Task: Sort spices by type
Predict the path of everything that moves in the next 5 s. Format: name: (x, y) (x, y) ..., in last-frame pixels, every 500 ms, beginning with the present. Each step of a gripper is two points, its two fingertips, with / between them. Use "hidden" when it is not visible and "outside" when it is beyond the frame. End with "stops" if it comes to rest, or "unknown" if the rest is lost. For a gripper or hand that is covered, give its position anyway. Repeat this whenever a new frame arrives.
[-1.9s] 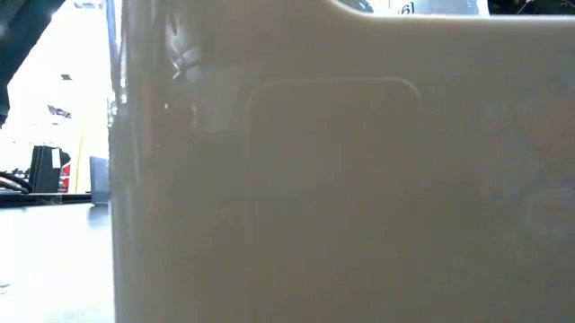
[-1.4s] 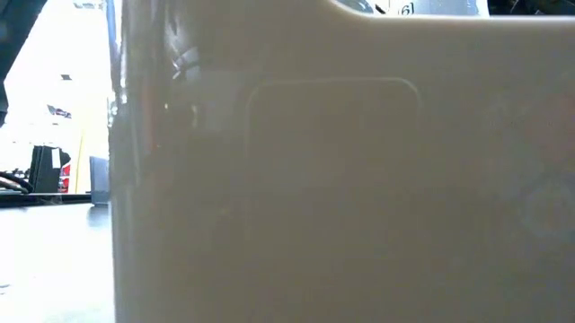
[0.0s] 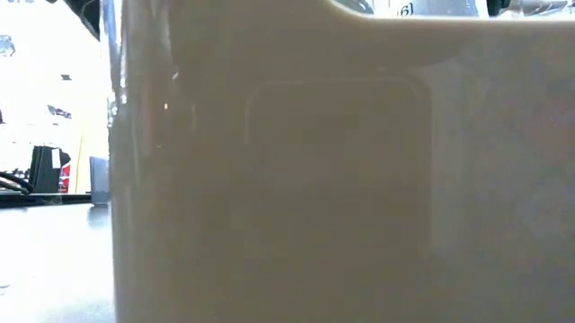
left gripper: (160, 72)/(184, 45) (155, 97)/(181, 72) (155, 97)/(181, 72) (155, 96)/(181, 71) (155, 94)/(182, 69) (156, 93)/(183, 68) (156, 93)/(183, 68) (153, 93)/(179, 70) (154, 102)/(174, 81) (155, 104)/(172, 86) (155, 104)/(171, 88)

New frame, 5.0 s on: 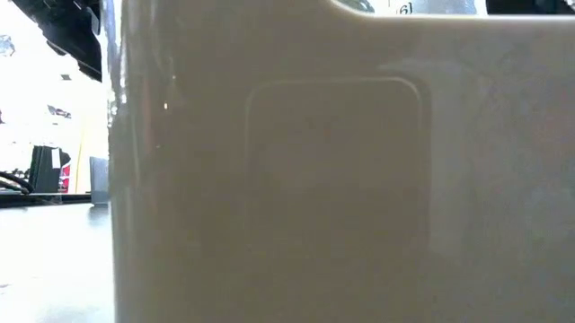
left gripper: (155, 104)/(171, 88) (155, 104)/(171, 88) (155, 104)/(171, 88) (155, 104)/(171, 88) (155, 104)/(171, 88) (155, 104)/(171, 88) (157, 93)/(174, 77) (161, 75)/(179, 58) outside outside outside

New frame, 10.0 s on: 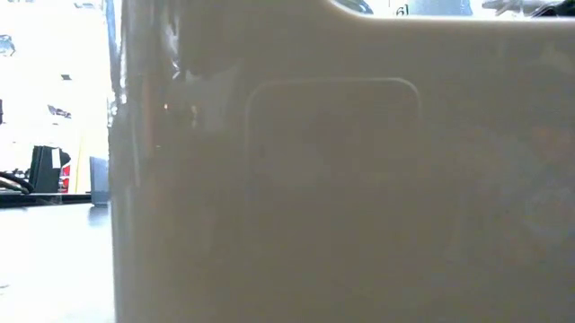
left gripper: outside outside outside outside outside outside outside outside (144, 84)/(176, 68) (137, 97)/(171, 81) (131, 118)/(166, 101)

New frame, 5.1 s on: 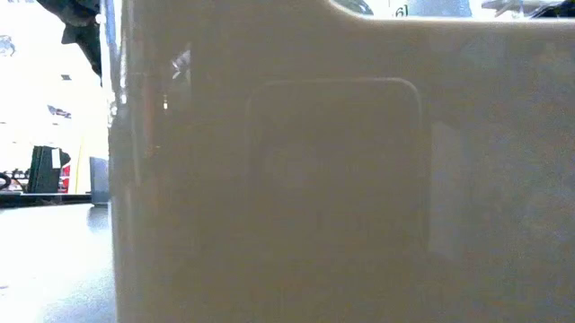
left gripper: (131, 120)/(165, 104) (137, 131)/(170, 113) (137, 132)/(168, 115) (139, 130)/(163, 118) (140, 129)/(162, 118) (140, 129)/(162, 118) (138, 124)/(160, 113) (147, 111)/(166, 99) (156, 84)/(173, 69) (159, 68)/(174, 51) (157, 79)/(171, 62)

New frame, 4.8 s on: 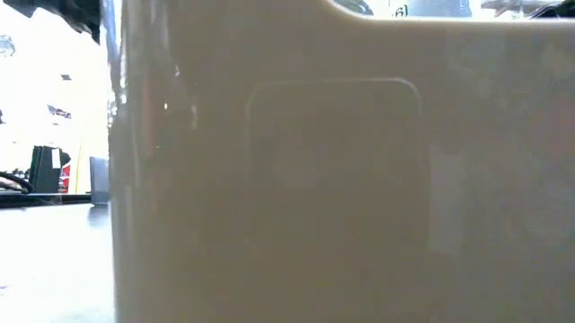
left gripper: (158, 70)/(172, 54) (154, 96)/(169, 79) (151, 116)/(165, 98) (152, 114)/(165, 95) (152, 112)/(164, 90) (152, 110)/(164, 86) stops

